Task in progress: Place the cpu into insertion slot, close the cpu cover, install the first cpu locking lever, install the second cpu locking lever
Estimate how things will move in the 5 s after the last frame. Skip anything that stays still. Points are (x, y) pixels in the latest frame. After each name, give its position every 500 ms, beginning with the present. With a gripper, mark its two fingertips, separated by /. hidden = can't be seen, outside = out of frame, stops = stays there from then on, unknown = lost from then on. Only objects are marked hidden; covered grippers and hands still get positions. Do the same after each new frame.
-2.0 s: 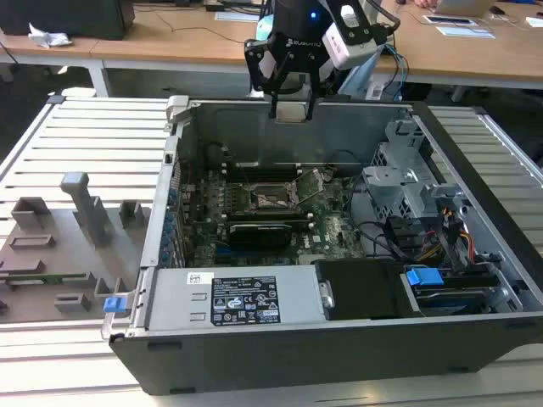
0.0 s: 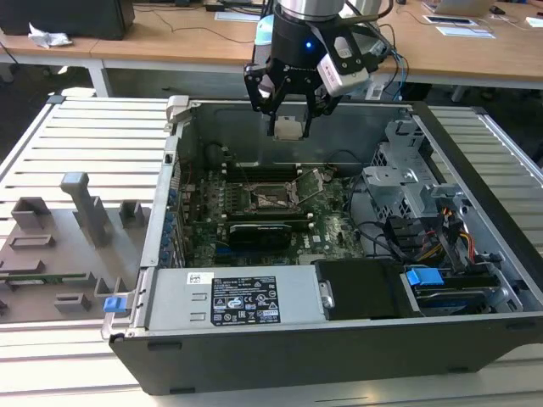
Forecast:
silver CPU chip: (288, 130) (287, 135) (286, 141) (286, 146) (285, 152) (284, 155) (283, 158) (283, 161) (282, 164) stops
black two-finger gripper: (270, 135)/(305, 137) (269, 140)/(305, 142) (269, 145)/(304, 147) (269, 151)/(303, 152) (268, 156)/(302, 157) (268, 159)/(301, 160) (267, 163)/(300, 164) (267, 166)/(299, 167) (266, 169)/(298, 170) stops

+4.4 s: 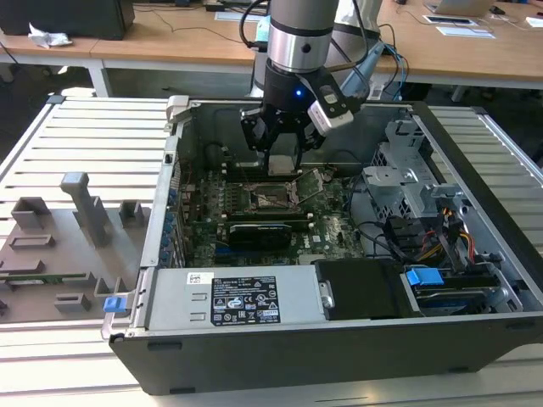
black two-finger gripper: (266, 170)/(297, 171) (265, 172)/(296, 173) (265, 174)/(296, 175) (264, 176)/(295, 177) (264, 176)/(295, 178) (264, 176)/(295, 179) (263, 175)/(294, 180) stops

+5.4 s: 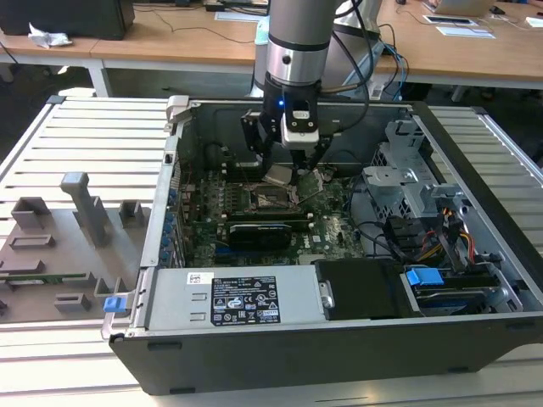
black two-finger gripper: (264, 174)/(293, 185) (264, 175)/(291, 187) (264, 175)/(290, 188) (265, 175)/(289, 188) (265, 175)/(288, 189) (266, 176)/(287, 190) stops

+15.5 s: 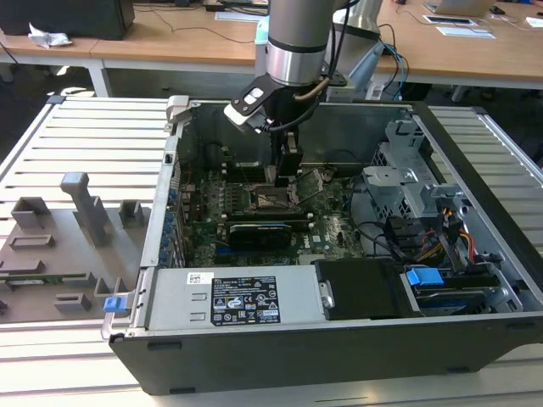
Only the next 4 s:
silver CPU chip: (277, 173) (277, 171) (276, 172) (274, 176) (272, 182) (271, 188) (271, 193) stops
black two-finger gripper: (276, 167)/(281, 187) (276, 165)/(281, 184) (275, 166)/(280, 185) (274, 170)/(278, 189) (272, 176)/(276, 195) (271, 182)/(274, 201) (271, 187)/(274, 204) stops

